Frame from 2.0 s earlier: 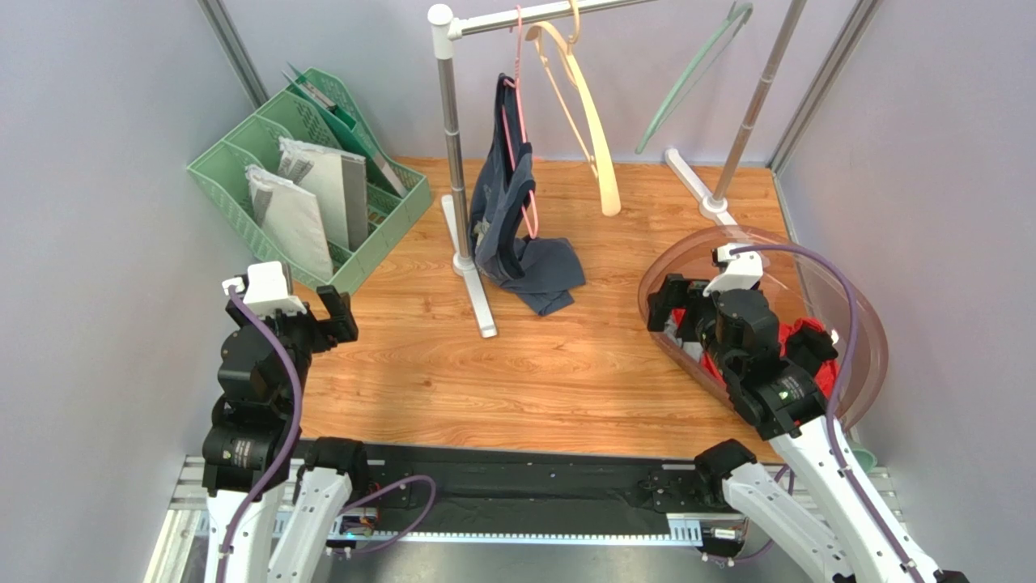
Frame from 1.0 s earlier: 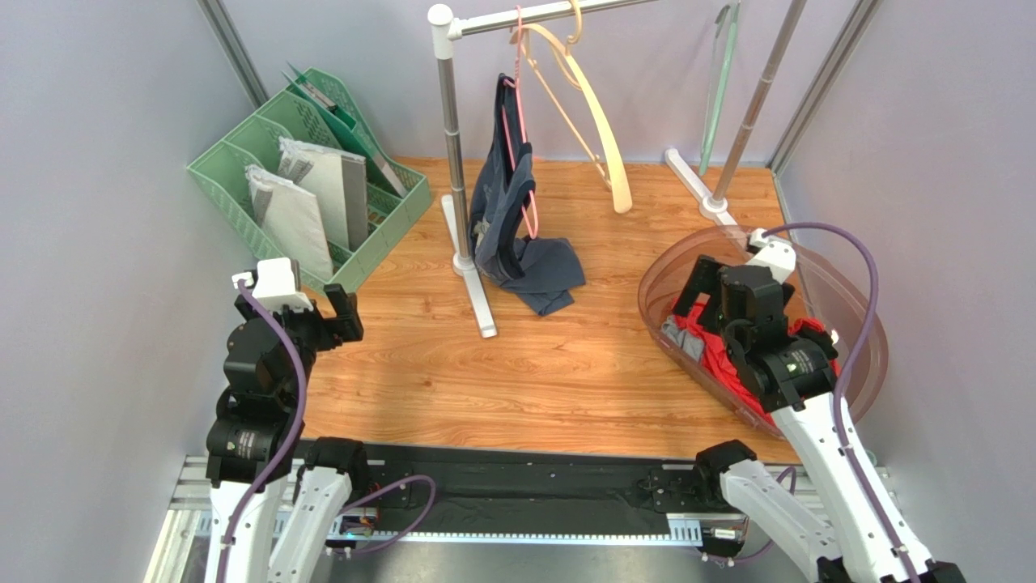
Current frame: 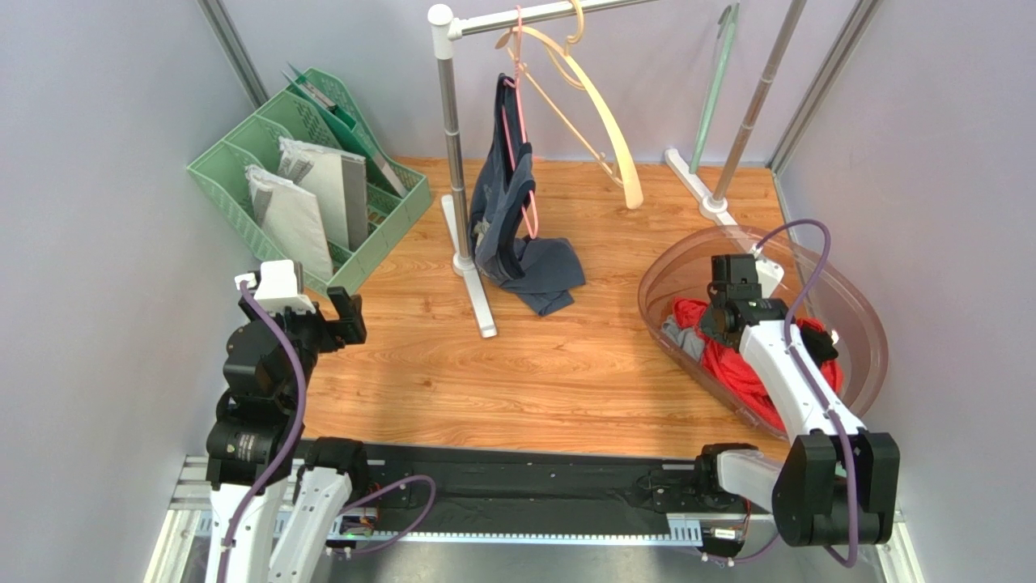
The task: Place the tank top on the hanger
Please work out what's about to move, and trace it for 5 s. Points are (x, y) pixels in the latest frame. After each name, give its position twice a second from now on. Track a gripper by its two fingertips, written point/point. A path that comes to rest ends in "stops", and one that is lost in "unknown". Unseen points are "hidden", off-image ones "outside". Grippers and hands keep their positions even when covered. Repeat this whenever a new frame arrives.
red tank top: (758, 360) (753, 329) (764, 282) (747, 230) (693, 244) (623, 301) (558, 330) (542, 369) (542, 397) stops
robot's left gripper: (303, 300)/(357, 295) (303, 300)/(357, 295) (307, 298)/(361, 295) (307, 298)/(362, 295) (307, 298)/(362, 295) (314, 294)/(365, 293) (330, 286)/(379, 289) (365, 286)/(408, 288) (431, 339)/(469, 343) (471, 345)/(502, 353) (490, 353)/(510, 360)
robot's right gripper: (714, 330)/(717, 332) (764, 274)/(764, 274) (840, 167)/(840, 167) (808, 90)/(808, 90) (798, 53)/(798, 53) (699, 77)/(699, 77) (538, 202)/(538, 202) (557, 313)/(557, 313) (576, 385)/(617, 375) (561, 369)/(603, 359) (556, 381)/(597, 372)

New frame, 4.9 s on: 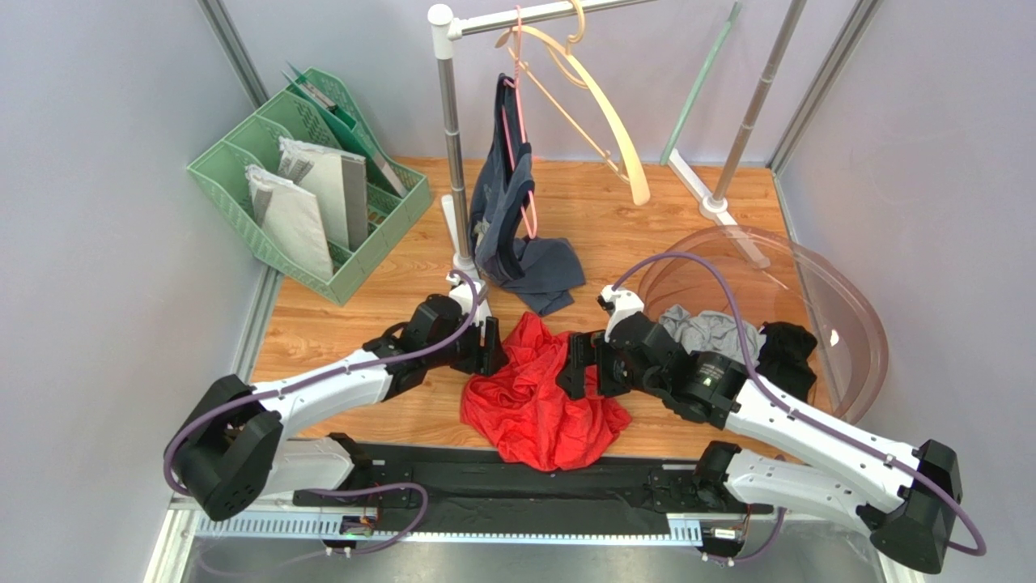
red tank top: (542, 397) (541, 395) (530, 376) (521, 369) (520, 370) (521, 371) (521, 364) (523, 365) (527, 378) stops
robot's left gripper: (483, 351)/(508, 359) (505, 363)/(505, 363) (447, 310)/(447, 310) (412, 311)/(412, 311) (434, 322)/(434, 322) (428, 323)/(428, 323) (420, 321)/(420, 321) (378, 283)/(378, 283) (430, 345)/(444, 346) (401, 326)/(445, 327) (385, 306)/(431, 309)
robot's right gripper: (557, 381)/(599, 373) (564, 388)/(588, 384) (580, 341)/(580, 341) (586, 268)/(633, 263) (522, 383)/(551, 375) (487, 391)/(514, 383) (509, 383)/(509, 383) (602, 315)/(602, 315) (611, 378)/(637, 377) (627, 337)/(679, 332) (664, 234)/(729, 231)

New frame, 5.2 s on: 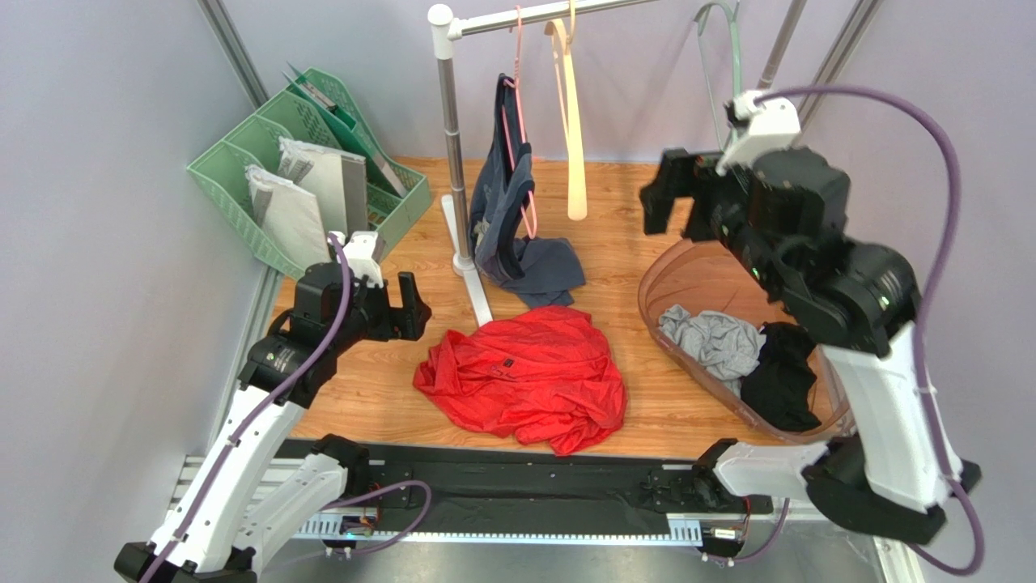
cream plastic hanger: (570, 104) (568, 104) (570, 104) (575, 102) (586, 97) (605, 106) (627, 171) (633, 268) (636, 337) (619, 369) (610, 369)
robot's left gripper: (383, 307)/(429, 310) (379, 309)/(425, 312) (378, 309)/(424, 312) (378, 311)/(424, 314) (380, 311)/(426, 315) (380, 312)/(426, 314) (378, 312)/(424, 314) (373, 316)/(418, 314) (409, 340)/(450, 337) (421, 339)/(457, 337) (433, 333)/(456, 333)
robot's right gripper: (641, 192)/(706, 187) (558, 132)/(617, 123) (556, 129)/(598, 122) (579, 126)/(586, 125) (588, 117)/(596, 115) (609, 124)/(618, 122) (638, 189)/(647, 187) (646, 288)/(653, 285) (653, 345)/(660, 341) (642, 384)/(647, 379) (633, 384)/(638, 379)

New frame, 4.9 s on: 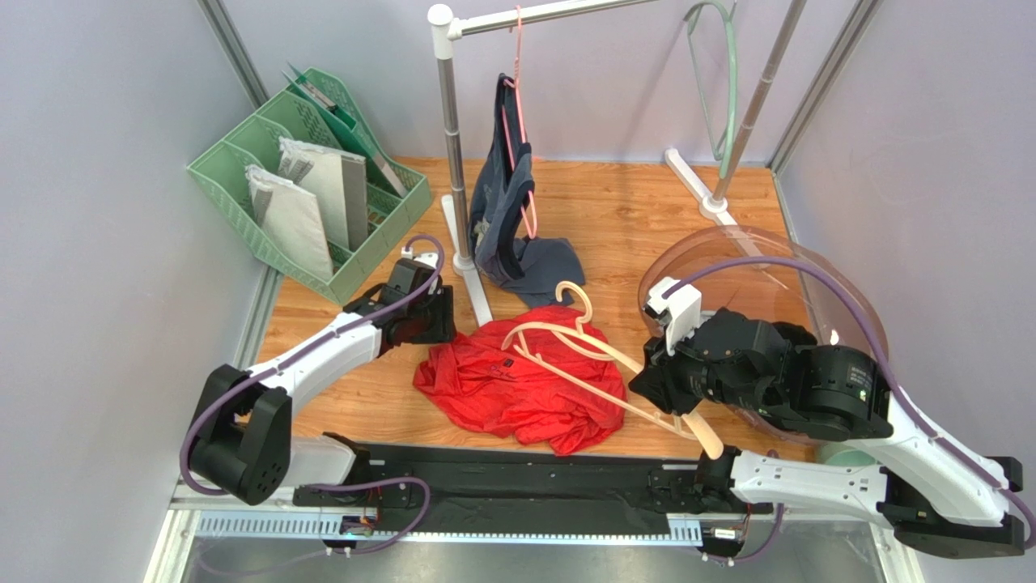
cream plastic hanger: (610, 369) (604, 371) (582, 369) (563, 366) (544, 365) (532, 357) (530, 354) (533, 353) (534, 361) (536, 364) (533, 371)
robot's left gripper: (432, 333)/(455, 333) (450, 336)/(450, 336) (445, 318)/(445, 318) (443, 312)/(443, 312) (451, 316)/(451, 316) (448, 312)/(448, 312) (432, 296)/(462, 319) (426, 290)/(452, 335) (458, 310)/(468, 361) (464, 334)/(467, 370) (468, 347)/(469, 380)
robot's right gripper: (633, 384)/(639, 379) (628, 385)/(633, 380) (611, 386)/(616, 380) (594, 384)/(599, 379) (578, 385)/(582, 378) (565, 381)/(568, 375) (565, 372)/(569, 365) (577, 370)/(580, 363) (582, 375)/(584, 368) (584, 372)/(586, 365) (576, 368)/(578, 361)

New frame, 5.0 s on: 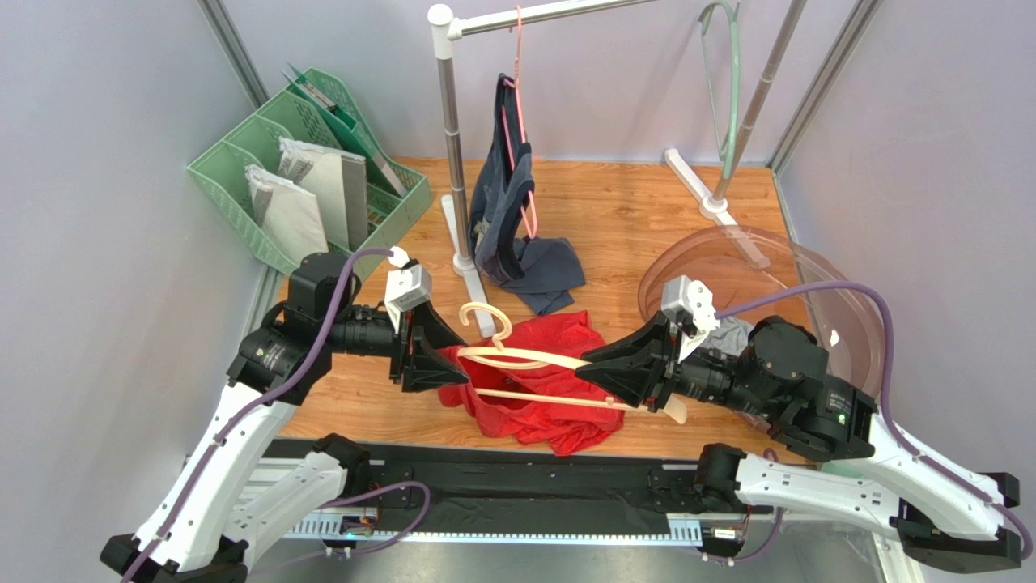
cream plastic hanger: (533, 371) (515, 378) (500, 361) (482, 340) (479, 337) (479, 335) (479, 335) (479, 331) (490, 338) (504, 343) (504, 336)
robot's left gripper: (468, 349)/(470, 379) (465, 369)/(465, 369) (460, 356)/(460, 356) (436, 334)/(436, 334) (435, 335)/(435, 335) (434, 334)/(434, 334) (435, 334)/(435, 334) (430, 334)/(430, 334) (433, 342)/(433, 342) (443, 345)/(443, 345) (450, 338)/(450, 338)
robot's right gripper: (576, 368)/(578, 360) (568, 344)/(568, 344) (587, 317)/(603, 302) (601, 347)/(638, 330) (581, 390)/(617, 383) (577, 375)/(608, 371) (585, 383)/(588, 383) (601, 353)/(601, 353) (644, 332)/(644, 332) (670, 297)/(670, 297) (672, 284)/(672, 284)

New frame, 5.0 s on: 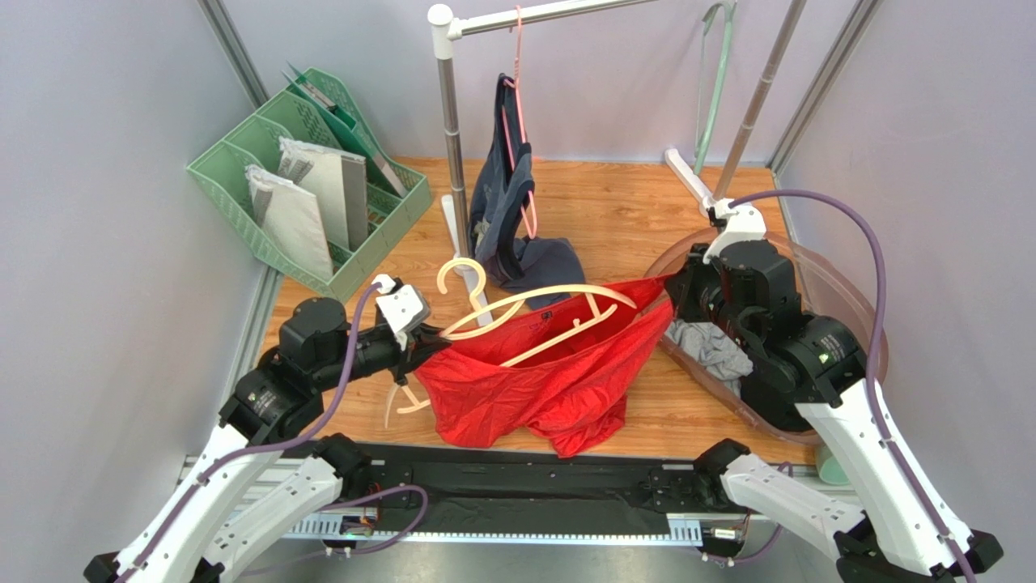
red tank top: (542, 368) (534, 366) (523, 371) (518, 360) (515, 363) (518, 382) (517, 393) (516, 398) (510, 404) stops
cream plastic hanger: (503, 335) (502, 337) (494, 332) (482, 320) (481, 325) (498, 356) (505, 376) (508, 385) (509, 395) (517, 395) (524, 394)
robot's left gripper: (450, 338)/(450, 338) (457, 337)/(457, 337) (458, 331)/(458, 331) (434, 316)/(434, 316) (435, 328)/(435, 328) (449, 352)/(449, 352) (453, 367)/(453, 367) (454, 373)/(454, 373) (453, 380)/(453, 380) (444, 329)/(461, 384) (429, 299)/(460, 348)
robot's right gripper: (670, 283)/(670, 283) (626, 277)/(626, 277) (565, 287)/(565, 287) (567, 323)/(567, 323) (545, 376)/(590, 348) (589, 340)/(633, 299) (543, 378)/(565, 323) (536, 396)/(542, 354) (532, 383)/(532, 378) (541, 385)/(543, 380) (558, 378)/(560, 372)

